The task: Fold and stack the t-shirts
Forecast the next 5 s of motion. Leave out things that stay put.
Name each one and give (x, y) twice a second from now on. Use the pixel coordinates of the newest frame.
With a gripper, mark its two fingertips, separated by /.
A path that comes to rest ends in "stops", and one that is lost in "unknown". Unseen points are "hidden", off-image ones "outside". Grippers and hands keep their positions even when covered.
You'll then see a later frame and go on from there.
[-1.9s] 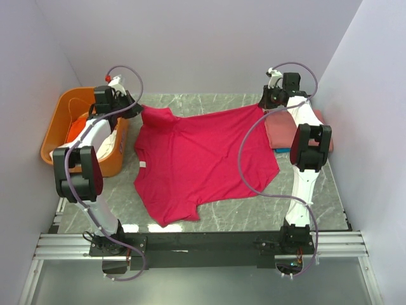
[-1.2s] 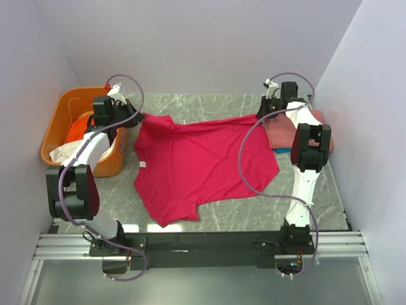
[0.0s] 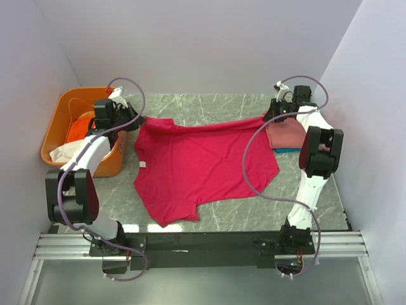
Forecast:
robot's left gripper: (145, 120)/(145, 120) (146, 123)/(146, 123) (148, 128)/(148, 128) (154, 134)/(154, 134) (157, 134)/(157, 134) (158, 140)/(158, 140) (156, 142)/(156, 142) (157, 153)/(161, 152) (154, 134)/(168, 137) (179, 160)/(186, 162) (183, 156)/(188, 159)
robot's right gripper: (263, 118)/(263, 118) (263, 119)/(263, 119) (263, 121)/(263, 121) (263, 121)/(263, 121) (263, 120)/(263, 120) (262, 123)/(268, 120) (264, 117)/(271, 113) (262, 127)/(268, 123) (262, 133)/(268, 128) (260, 145)/(266, 140) (262, 145)/(268, 140)

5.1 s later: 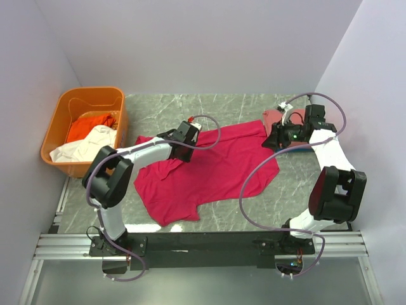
robot's left gripper: (183, 157)/(188, 158) (183, 159)/(186, 160) (186, 161)/(186, 161) (191, 158)/(191, 158) (179, 146)/(192, 149) (151, 144)/(158, 141) (144, 141)/(151, 138) (141, 145)/(147, 142) (136, 141)/(141, 139) (136, 142)/(139, 140) (132, 138)/(137, 137)
robot's right gripper: (262, 144)/(268, 140) (263, 144)/(268, 140) (263, 144)/(268, 140) (263, 144)/(269, 140) (268, 137)/(274, 134) (255, 135)/(260, 132) stops

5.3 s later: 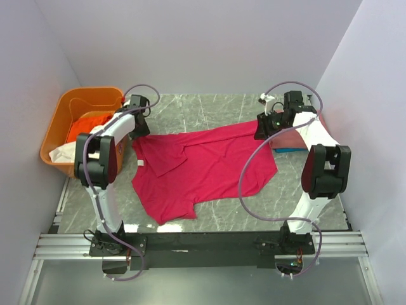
robot's left gripper: (135, 138)/(143, 135) (134, 124)/(146, 120) (155, 159)/(165, 156) (158, 207)/(166, 203) (127, 168)/(144, 160) (112, 168)/(128, 161) (117, 170)/(134, 164) (132, 172)/(148, 167) (161, 189)/(168, 185) (161, 190)/(166, 184) (157, 191)/(162, 185)
robot's right gripper: (254, 137)/(259, 134) (256, 149)/(260, 144) (253, 194)/(252, 182) (237, 213)/(231, 200) (179, 232)/(172, 222) (173, 221)/(171, 217) (176, 207)/(176, 207) (182, 168)/(185, 159) (204, 169)/(206, 161) (221, 169)/(224, 161) (223, 166)/(226, 158)

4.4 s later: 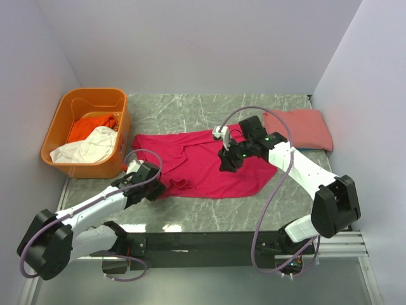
robot's left gripper: (163, 191)/(166, 187) (158, 190)/(163, 185) (157, 191)/(161, 187) (160, 189)/(164, 185) (162, 182)/(162, 182) (162, 181)/(162, 181) (163, 181)/(163, 181) (163, 181)/(163, 181) (162, 182)/(162, 182) (160, 185)/(160, 185) (159, 185)/(159, 185)
robot's right gripper: (219, 170)/(222, 162) (223, 167)/(225, 159) (224, 165)/(227, 158) (224, 165)/(227, 158) (237, 171)/(239, 161) (266, 184)/(262, 173) (262, 173)/(258, 164) (260, 175)/(257, 169) (261, 171)/(261, 171) (268, 180)/(268, 180) (274, 175)/(274, 175)

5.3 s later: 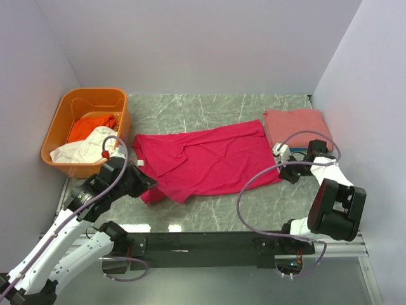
crimson t-shirt: (204, 162) (205, 160) (205, 157) (204, 156) stops
robot's left gripper: (156, 182)/(156, 182) (154, 175)/(154, 175) (151, 158)/(151, 158) (144, 150)/(144, 150) (142, 147)/(142, 147) (143, 146)/(143, 146) (143, 147)/(143, 147) (143, 142)/(143, 142) (144, 141)/(144, 141) (146, 137)/(146, 137) (151, 133)/(151, 133)
robot's right gripper: (279, 176)/(279, 176) (280, 174)/(280, 174) (280, 169)/(280, 169) (276, 162)/(276, 162) (271, 155)/(271, 155) (272, 152)/(272, 152) (268, 150)/(268, 150) (269, 146)/(269, 146) (266, 147)/(268, 145) (262, 137)/(267, 134) (259, 142)/(263, 138)

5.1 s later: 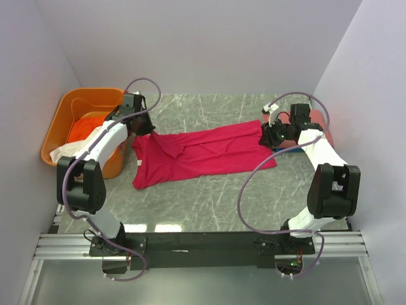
robot's left gripper: (154, 131)/(154, 131) (161, 126)/(161, 126) (165, 126)/(165, 126) (167, 128)/(167, 128) (152, 120)/(169, 117) (107, 130)/(130, 124) (106, 154)/(128, 146) (106, 154)/(129, 146) (107, 154)/(129, 147) (109, 154)/(131, 147) (137, 179)/(148, 167)
robot's right gripper: (258, 143)/(262, 139) (258, 143)/(262, 139) (258, 143)/(262, 140) (257, 144)/(261, 140) (235, 156)/(238, 148) (178, 152)/(178, 141) (175, 149)/(176, 141) (180, 145)/(180, 145) (188, 144)/(188, 144) (198, 141)/(199, 139) (235, 172)/(236, 158)

